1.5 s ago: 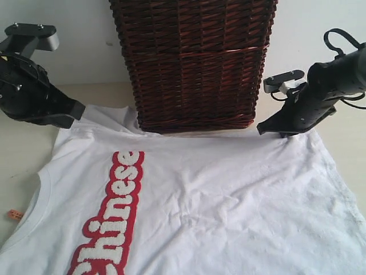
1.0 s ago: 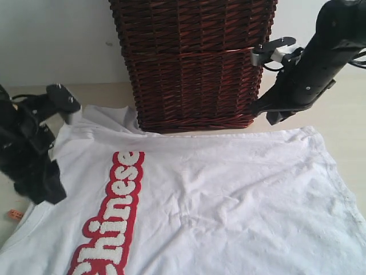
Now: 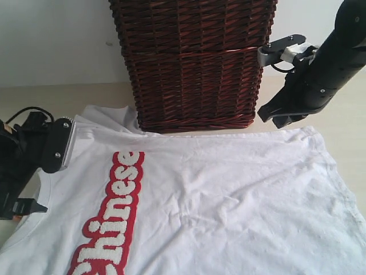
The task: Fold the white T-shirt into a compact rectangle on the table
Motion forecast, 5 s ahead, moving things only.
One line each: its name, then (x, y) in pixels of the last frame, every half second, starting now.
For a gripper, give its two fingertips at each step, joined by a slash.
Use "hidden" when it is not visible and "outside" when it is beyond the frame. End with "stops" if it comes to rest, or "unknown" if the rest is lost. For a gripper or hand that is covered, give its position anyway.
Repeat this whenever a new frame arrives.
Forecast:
white T-shirt: (189, 206) (189, 206) (189, 206) (189, 206) (189, 206) (189, 206) (188, 205) (187, 204) (157, 182) (157, 127) (169, 131)
robot's left gripper: (61, 155)/(44, 211) (52, 182)/(28, 228) (57, 181)/(33, 227) (54, 178)/(30, 224) (54, 179)/(30, 224) (53, 182)/(26, 228) (52, 184)/(25, 230) (44, 211)/(41, 218) outside outside outside
robot's right gripper: (275, 125)/(283, 121) (277, 138)/(290, 123) (291, 174)/(297, 151) (329, 217)/(324, 189) (348, 220)/(341, 191) (349, 227)/(341, 200) (342, 206)/(341, 204) (336, 200)/(336, 197) (356, 113)/(356, 109) outside outside

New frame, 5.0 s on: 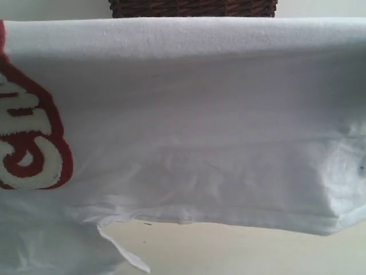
white T-shirt: (169, 131) (158, 147) (147, 164) (143, 171) (143, 171) (143, 170) (148, 166) (154, 161) stops
robot's left gripper: outside outside outside outside (79, 230)/(79, 270) (83, 233)/(91, 266) (65, 235)/(65, 237) (79, 113)/(79, 124) (72, 105)/(87, 131) (93, 202)/(95, 217) (97, 206)/(97, 231)
robot's right gripper: outside (352, 95)/(354, 92) (308, 106)/(320, 87) (318, 97)/(326, 92) (310, 103)/(323, 97) (309, 99)/(322, 92) (308, 98)/(321, 91) (305, 90)/(318, 84) (303, 85)/(316, 78) (291, 93)/(304, 88) (291, 93)/(303, 88)

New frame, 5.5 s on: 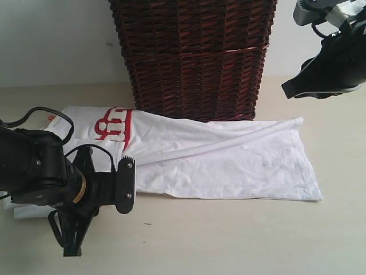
white T-shirt: (156, 160) (147, 174) (142, 186) (141, 190) (140, 193) stops
robot's left gripper: (94, 218)/(93, 219) (65, 246)/(65, 247) (59, 244)/(59, 246) (76, 145)/(75, 147) (99, 160)/(99, 184) (63, 163)/(68, 191) outside (53, 193)/(73, 227) (24, 195)/(50, 212) (56, 185)/(76, 204) (62, 211)/(70, 221)
robot's right gripper: (291, 93)/(303, 88) (289, 93)/(302, 88) (289, 95)/(301, 90) (289, 94)/(301, 89) (289, 93)/(301, 88) (288, 93)/(301, 88) (283, 94)/(295, 90) (279, 96)/(291, 92) (273, 134)/(284, 130) stops

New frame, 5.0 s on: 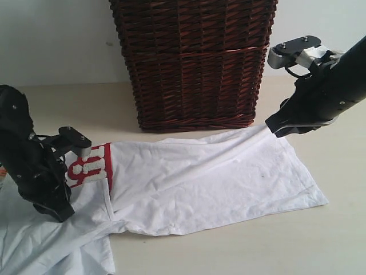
white T-shirt: (140, 193) (140, 193) (140, 193) (140, 193) (134, 190) (119, 182) (125, 165) (144, 125) (163, 86) (106, 115) (49, 143)
robot's left gripper: (62, 211)/(70, 221) (61, 187)/(64, 192) (56, 184)/(69, 204) (68, 209)/(69, 211) (60, 177)/(60, 178) (45, 136)/(45, 137) (35, 114)/(36, 116) outside outside outside outside
robot's right gripper: (273, 134)/(284, 129) (272, 134)/(283, 129) (249, 155)/(261, 143) (252, 192)/(258, 176) (245, 214)/(248, 192) (240, 213)/(246, 183) (243, 193)/(243, 192) (271, 63)/(272, 63) outside outside outside

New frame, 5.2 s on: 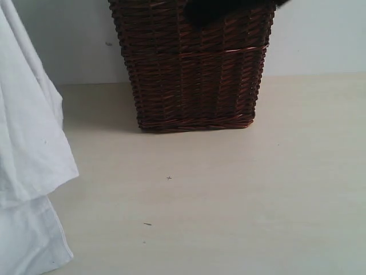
white T-shirt: (26, 155) (33, 143) (33, 146) (55, 145) (77, 144) (102, 127) (136, 68) (144, 100) (144, 143) (135, 235) (140, 235)
robot's right gripper: (181, 31)/(190, 13) (71, 170)/(104, 128) (2, 189)/(47, 150) (31, 167)/(55, 151) (114, 137)/(114, 136) (224, 7)/(225, 6) outside outside (267, 66)/(268, 64) outside outside

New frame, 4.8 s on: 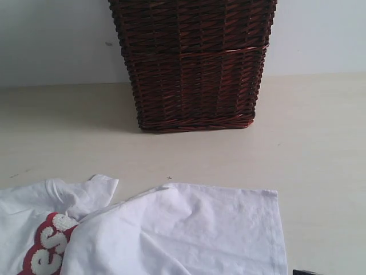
white T-shirt: (140, 235) (140, 235) (140, 235) (140, 234) (139, 231) (137, 228) (137, 228) (137, 228) (137, 228) (157, 223) (156, 221)
robot's left gripper: outside outside (15, 206)/(15, 206) (69, 200)/(69, 200) (87, 193)/(88, 193) (86, 151)/(86, 151) (103, 146)/(103, 146) (89, 136)/(90, 136) (84, 155)/(84, 155) (81, 169)/(82, 169) (74, 161)/(74, 161)
robot's right gripper: outside outside (251, 214)/(252, 214) (223, 206)/(223, 206) (219, 213)/(219, 213) (217, 213)/(217, 213) (213, 136)/(213, 136) (263, 138)/(263, 138) (258, 215)/(258, 215) (278, 181)/(279, 181) (278, 180)/(278, 180)

